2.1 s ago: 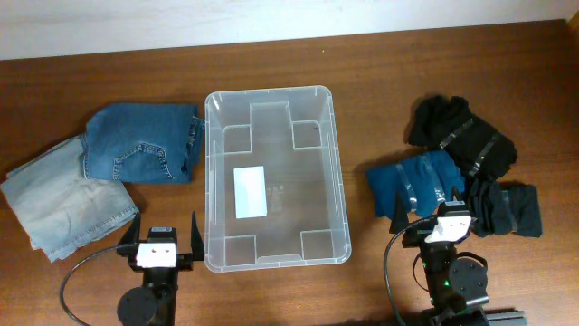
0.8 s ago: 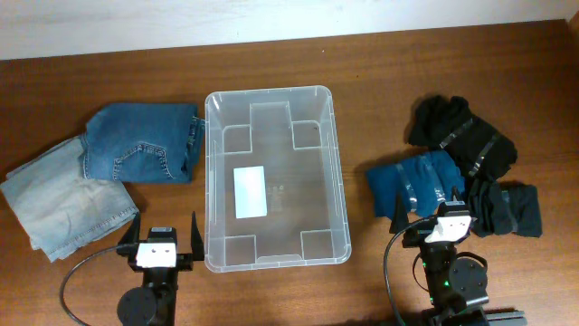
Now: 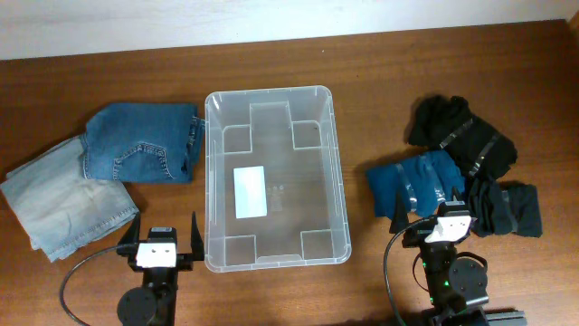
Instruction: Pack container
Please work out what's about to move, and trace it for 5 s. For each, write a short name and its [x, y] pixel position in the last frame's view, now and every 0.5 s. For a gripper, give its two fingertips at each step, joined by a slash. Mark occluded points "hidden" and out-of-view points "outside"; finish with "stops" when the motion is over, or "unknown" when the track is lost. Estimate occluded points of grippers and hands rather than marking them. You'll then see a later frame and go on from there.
blue taped clothing bundle: [415, 184] [415, 184] [415, 184] [415, 184] [415, 184] [412, 184] [357, 170] [289, 152] [267, 145] [273, 151] [272, 153]
left gripper: [138, 213]/[194, 212] [141, 213]/[194, 212] [124, 190]/[184, 188] [116, 154]/[183, 153] stops
right gripper: [398, 194]/[455, 187] [400, 192]/[457, 186] [415, 188]/[473, 181] [425, 172]/[461, 145] [407, 182]/[431, 162] [406, 187]/[418, 173] [349, 173]/[357, 161] [275, 155]/[282, 144] [244, 147]/[249, 135] [248, 155]/[250, 133] [295, 136]/[295, 103]

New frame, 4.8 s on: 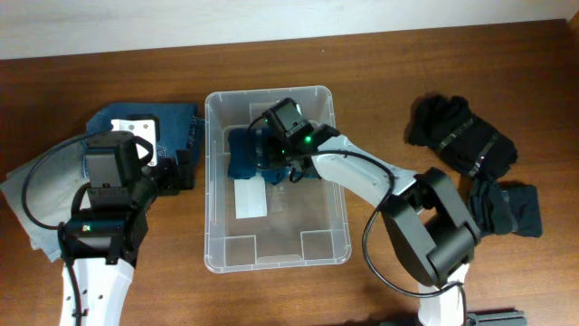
large black taped clothing bundle: [462, 137] [462, 137] [462, 137] [463, 136] [466, 136] [419, 91] [276, 168] [276, 203] [277, 224] stops
left gripper: [116, 152]/[183, 151] [116, 152]/[183, 151] [116, 152]/[183, 151] [116, 152]/[183, 151] [116, 152]/[183, 151] [116, 152]/[183, 151] [116, 152]/[183, 150] [100, 151]/[166, 145] [79, 154]/[142, 142] [49, 165]/[108, 141] [43, 167]/[101, 140]
right gripper: [255, 163]/[255, 132] [354, 96]/[356, 59] [408, 121]/[416, 88] [437, 143]/[447, 119] [441, 138]/[446, 125] [403, 92]/[405, 80] [258, 172]/[253, 158] [261, 211]/[252, 188] [324, 230]/[314, 200] [478, 219]/[473, 183] [498, 214]/[498, 194]

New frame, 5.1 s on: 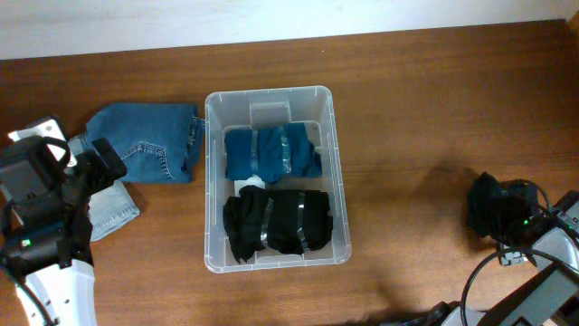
small black taped clothing bundle: [502, 207] [492, 196] [337, 153] [283, 199] [287, 211] stops
left gripper: [43, 167]/[101, 140] [43, 167]/[101, 140] [43, 167]/[101, 140] [44, 167]/[102, 141] [44, 168]/[103, 141] [42, 170]/[100, 143] [36, 175]/[91, 146] [88, 158]/[129, 145] [136, 181]/[164, 157] [146, 180]/[165, 160] [148, 171]/[159, 160]
right gripper: [496, 214]/[497, 197] [489, 203]/[490, 190] [330, 171]/[326, 158] [277, 208]/[268, 196] [286, 219]/[269, 202] [291, 203]/[270, 181] [291, 176]/[273, 155] [313, 159]/[297, 131] [320, 157]/[303, 127] stops

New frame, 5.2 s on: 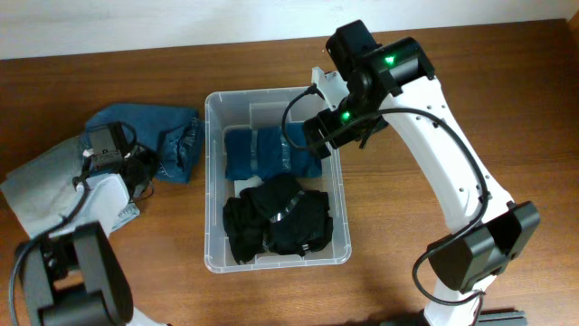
large black taped clothing bundle: [277, 224] [277, 224] [277, 224] [276, 228] [275, 235] stops
small black taped clothing bundle: [288, 215] [288, 215] [288, 215] [287, 220] [286, 228] stops
folded dark blue jeans: [145, 142] [210, 131] [269, 124] [283, 147] [279, 161] stops
folded light blue jeans: [69, 197] [69, 197] [69, 197] [69, 197] [69, 197] [69, 197] [69, 197] [69, 197] [69, 197] [79, 190] [105, 174]
left gripper: [148, 167]/[157, 159] [208, 155]/[216, 148] [264, 147]/[270, 141] [274, 168]/[281, 153] [255, 165]/[266, 137] [248, 157]/[259, 129] [255, 164]/[264, 136] [119, 169]/[132, 165] [21, 180]/[39, 195] [42, 194]/[58, 204] [77, 190]/[81, 193]
right gripper: [322, 158]/[305, 127] [375, 126]/[370, 90] [422, 98]/[426, 58] stops

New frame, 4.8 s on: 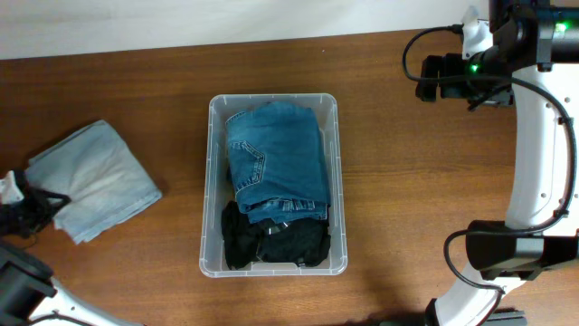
folded light blue jeans: [93, 181] [102, 159] [124, 143] [211, 145] [245, 172] [260, 184] [268, 194] [264, 200] [265, 207] stops
left gripper: [65, 197]/[71, 200] [81, 163]/[86, 166] [114, 133]/[119, 137] [198, 149]/[203, 153] [235, 166]/[238, 170] [257, 172]/[260, 177] [260, 174]/[264, 168] [236, 169]/[245, 136] [248, 189]/[258, 160] [197, 159]/[224, 138] [113, 108]/[166, 101]
right gripper: [422, 99]/[426, 59] [422, 99]/[426, 59] [422, 99]/[426, 59] [422, 99]/[426, 59] [422, 99]/[426, 59] [422, 99]/[426, 59] [422, 99]/[426, 59] [422, 99]/[426, 59] [422, 99]/[426, 59] [406, 85]/[408, 45] [381, 63]/[378, 22]

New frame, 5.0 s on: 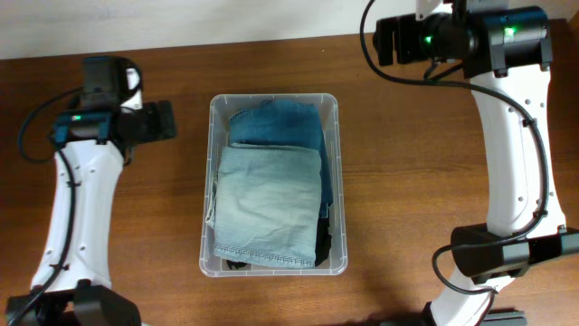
left gripper: [113, 108]/[166, 101] [79, 147]/[142, 137] [76, 192]/[144, 180] [77, 194]/[145, 182] [77, 194]/[145, 183] [77, 195]/[146, 183] [77, 195]/[146, 184] [77, 195]/[146, 184] [77, 195]/[146, 184] [86, 198]/[152, 190] [113, 202]/[173, 198]
right gripper: [381, 63]/[378, 22] [395, 91]/[392, 49] [409, 134]/[407, 92] [411, 183]/[426, 153] [420, 200]/[474, 182] [416, 199]/[481, 188] [407, 194]/[467, 184] [402, 194]/[459, 184] stops

